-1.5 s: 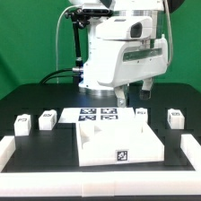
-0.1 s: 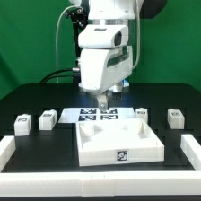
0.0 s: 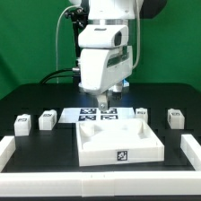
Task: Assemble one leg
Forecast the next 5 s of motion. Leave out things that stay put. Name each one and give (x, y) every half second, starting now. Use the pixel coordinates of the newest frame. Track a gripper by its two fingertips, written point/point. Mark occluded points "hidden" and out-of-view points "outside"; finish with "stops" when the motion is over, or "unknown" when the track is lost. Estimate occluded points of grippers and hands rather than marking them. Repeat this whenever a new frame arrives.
white square tabletop: (117, 141) (117, 141) (117, 141) (117, 141) (117, 141) (117, 141) (113, 143) (113, 143) (118, 145) (135, 150) (148, 155)
gripper: (105, 109)/(115, 101) (108, 111)/(116, 103) (111, 119)/(112, 108) (111, 125)/(110, 113) (112, 135)/(109, 122) (108, 134)/(107, 123) (108, 129)/(108, 128) (108, 129)/(108, 128) (111, 130)/(111, 128) (129, 135)/(129, 133) (141, 140)/(140, 138)

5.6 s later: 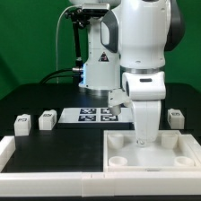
gripper: (142, 143)/(140, 137) (143, 147)/(139, 133) (142, 142)/(140, 128) (144, 124)/(144, 114) (138, 124)/(149, 114) (140, 118)/(166, 113) (162, 113)/(189, 111) (168, 113)/(195, 111) (157, 113)/(184, 112) (159, 114)/(185, 113) (163, 115)/(188, 114)

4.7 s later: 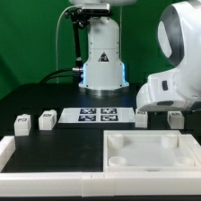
white table leg with tags: (176, 119) (176, 119) (176, 119) (174, 117) (172, 108) (172, 99) (172, 96) (176, 91) (177, 93) (178, 97) (184, 102)
gripper: (161, 113)/(187, 112) (162, 118)/(187, 117) (167, 118)/(182, 117) (169, 118)/(180, 118) (161, 99)/(173, 98) (165, 99)/(177, 98) (165, 97)/(177, 96) (169, 88)/(183, 86) (170, 88)/(184, 87) (172, 96)/(187, 94) (179, 101)/(195, 99)

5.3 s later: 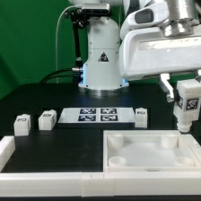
white table leg with tags: (187, 105) (189, 113) (189, 127) (186, 136) (186, 139) (186, 141) (183, 141) stops
gripper: (178, 100)/(194, 98) (180, 107)/(197, 105) (180, 124)/(197, 122) (175, 131)/(192, 129) (177, 137)/(193, 135) (176, 138)/(192, 136) (166, 139)/outside (166, 139)/outside (165, 139)/outside (166, 136)/outside (167, 138)/outside

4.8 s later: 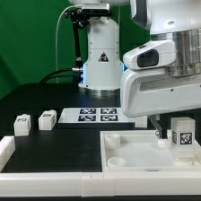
white table leg with tags: (183, 141) (183, 141) (184, 141) (184, 142) (186, 143) (187, 143) (187, 143) (187, 143) (187, 143) (187, 143) (186, 144)
gripper: (166, 138)/outside (177, 137)/(194, 134) (177, 136)/(195, 134) (175, 136)/(191, 138) (175, 136)/(186, 140) (170, 135)/outside (173, 138)/outside (171, 143)/outside (181, 141)/(197, 137) (180, 140)/(198, 138) (178, 139)/(195, 141)

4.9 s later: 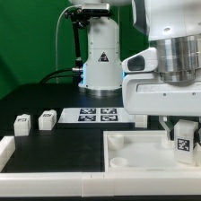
gripper: (178, 140)/(196, 141) (181, 138)/(192, 143) (177, 136)/(199, 145) (173, 139)/outside (173, 143)/outside (173, 145)/outside (181, 143)/(198, 140) (177, 142)/(196, 142) (178, 141)/(192, 145) (180, 140)/(193, 146) (171, 139)/outside

